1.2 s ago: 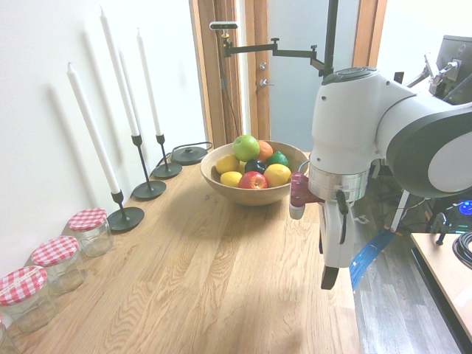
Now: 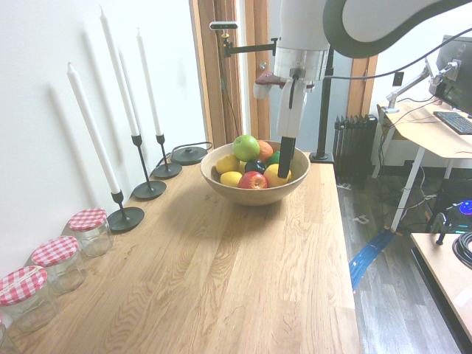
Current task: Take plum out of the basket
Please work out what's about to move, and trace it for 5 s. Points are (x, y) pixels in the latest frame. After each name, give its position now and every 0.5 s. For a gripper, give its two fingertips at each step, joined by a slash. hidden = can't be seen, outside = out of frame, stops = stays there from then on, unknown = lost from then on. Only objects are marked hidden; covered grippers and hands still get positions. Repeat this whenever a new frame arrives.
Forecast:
dark plum: (255, 169) (255, 169) (255, 169) (255, 169) (255, 169) (255, 169) (255, 169) (257, 167) (258, 158) (240, 153) (218, 178)
gripper: (288, 156)/(283, 173) (284, 130)/(278, 141) (267, 141)/(260, 151) (257, 152)/(248, 161) (259, 156)/(249, 165) (259, 159)/(250, 169) (259, 160)/(250, 169) (263, 165)/(255, 173) (260, 161)/(255, 166) (243, 130)/(238, 135) (219, 175)/(214, 188)

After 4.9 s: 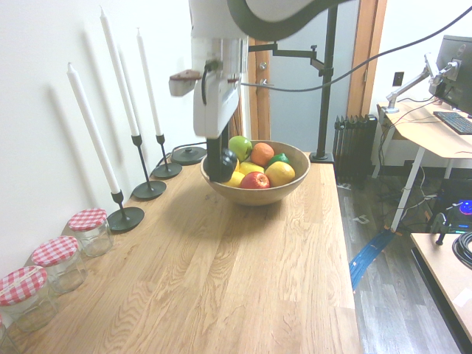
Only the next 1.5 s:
dark plum: (221, 164) (211, 230) (214, 269) (216, 275)
gripper: (222, 163)/(217, 174) (212, 229)/(205, 247) (215, 264)/(207, 284) (217, 270)/(210, 290)

